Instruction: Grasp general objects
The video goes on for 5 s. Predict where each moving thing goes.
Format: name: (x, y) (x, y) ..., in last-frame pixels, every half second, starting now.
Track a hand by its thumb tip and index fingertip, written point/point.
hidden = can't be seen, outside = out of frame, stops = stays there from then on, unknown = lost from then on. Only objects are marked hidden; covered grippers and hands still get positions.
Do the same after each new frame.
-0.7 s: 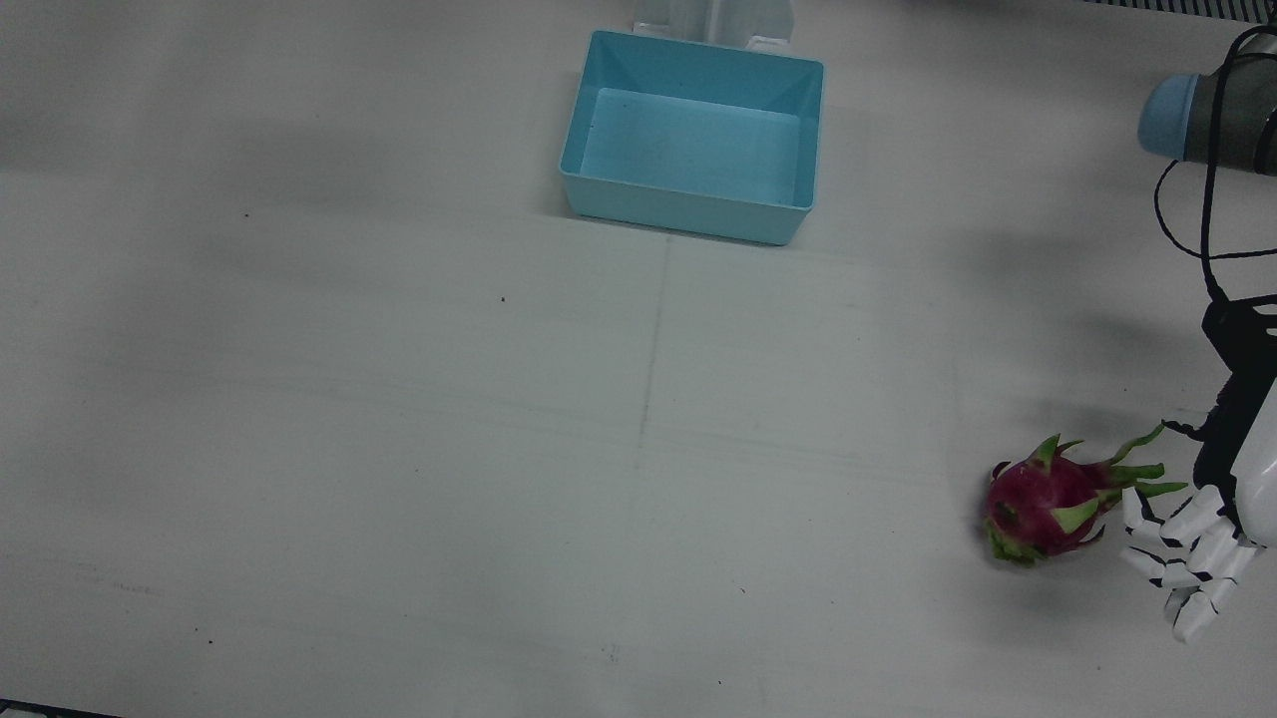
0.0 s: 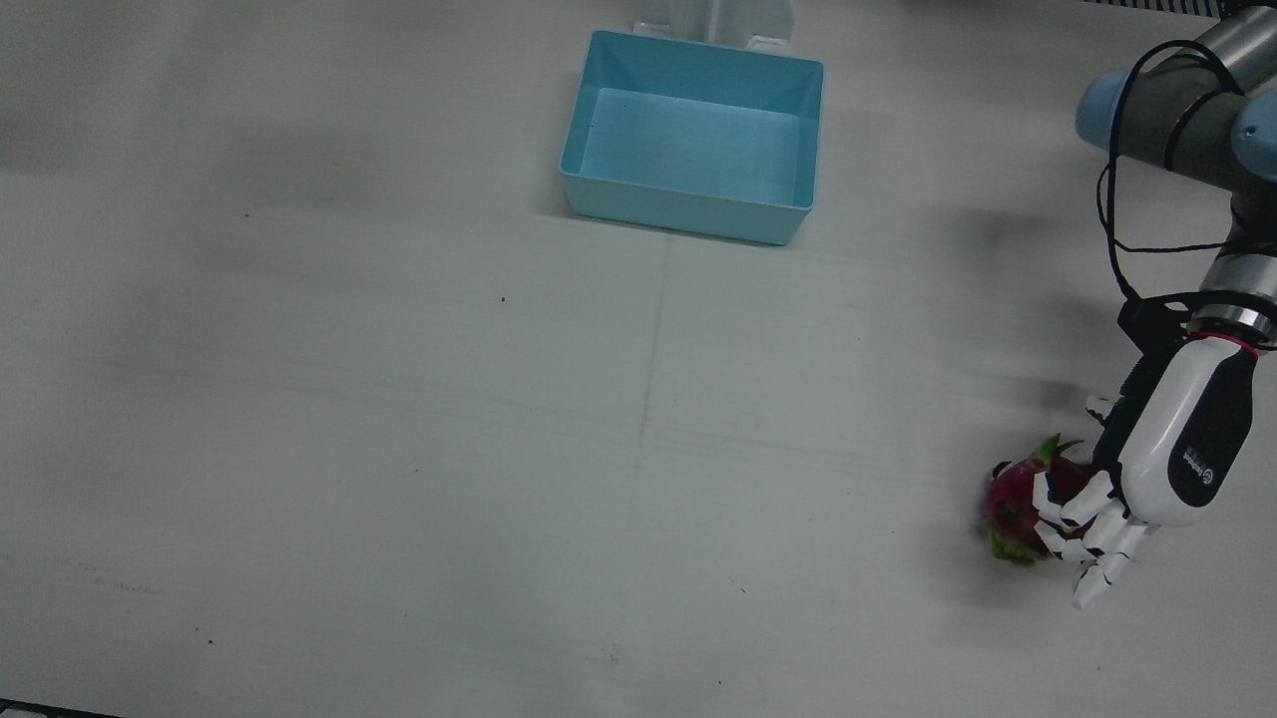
pink dragon fruit: (1056, 501) (1056, 501) (1056, 501) (1056, 501) (1056, 501) (1055, 501) (1052, 502) (1055, 495) (1043, 474) (992, 414) (941, 354)
white five-fingered robot hand: (1089, 405)/(1040, 477) (1072, 408)/(1015, 481) (1055, 412)/(990, 485) (1053, 417)/(986, 492) (1057, 424)/(992, 501) (1061, 432)/(997, 510) (1054, 441)/(994, 515) (1047, 441)/(1006, 495) (1028, 424)/(998, 464) (979, 364)/(936, 406) (931, 304)/(875, 347)

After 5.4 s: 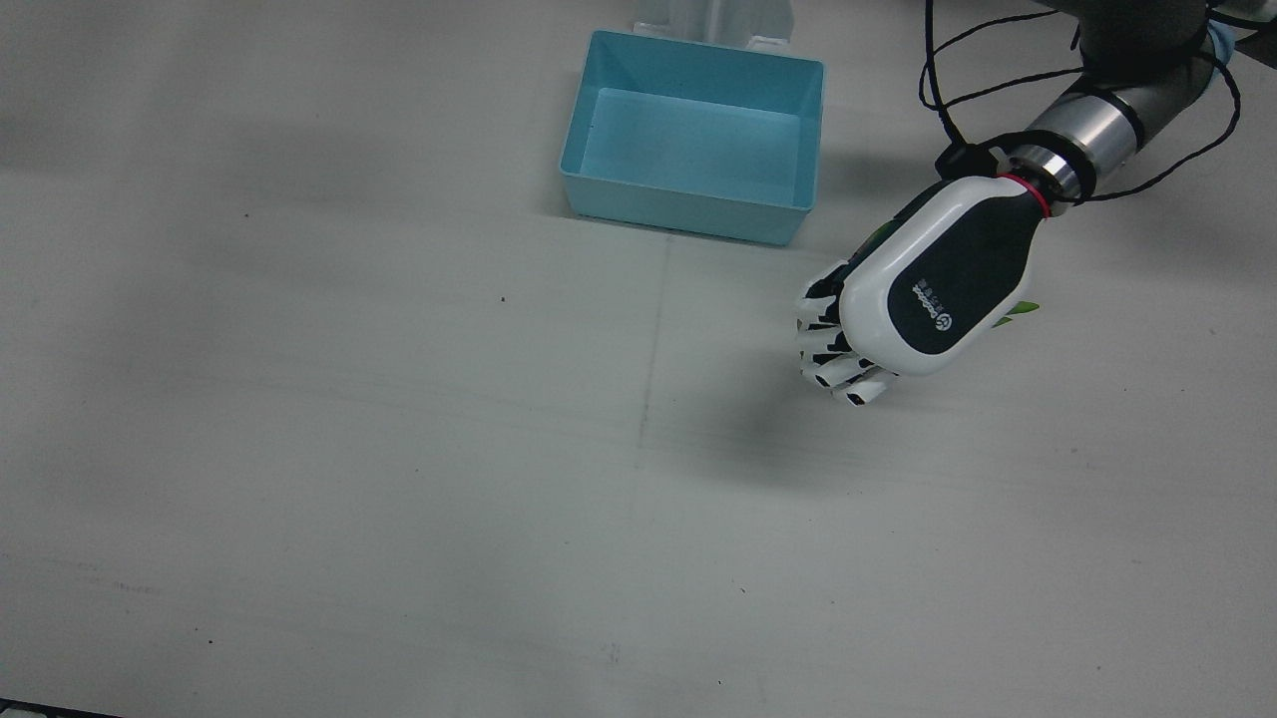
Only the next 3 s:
pink dragon fruit: (902, 309) (789, 194) (676, 78) (661, 77) (658, 88) (663, 107) (675, 130)
white five-fingered robot hand: (894, 259)/(828, 303) (789, 145)/(713, 175) (683, 30)/(599, 47) (667, 14)/(570, 25) (661, 10)/(551, 16) (663, 27)/(557, 34) (670, 61)/(583, 73)

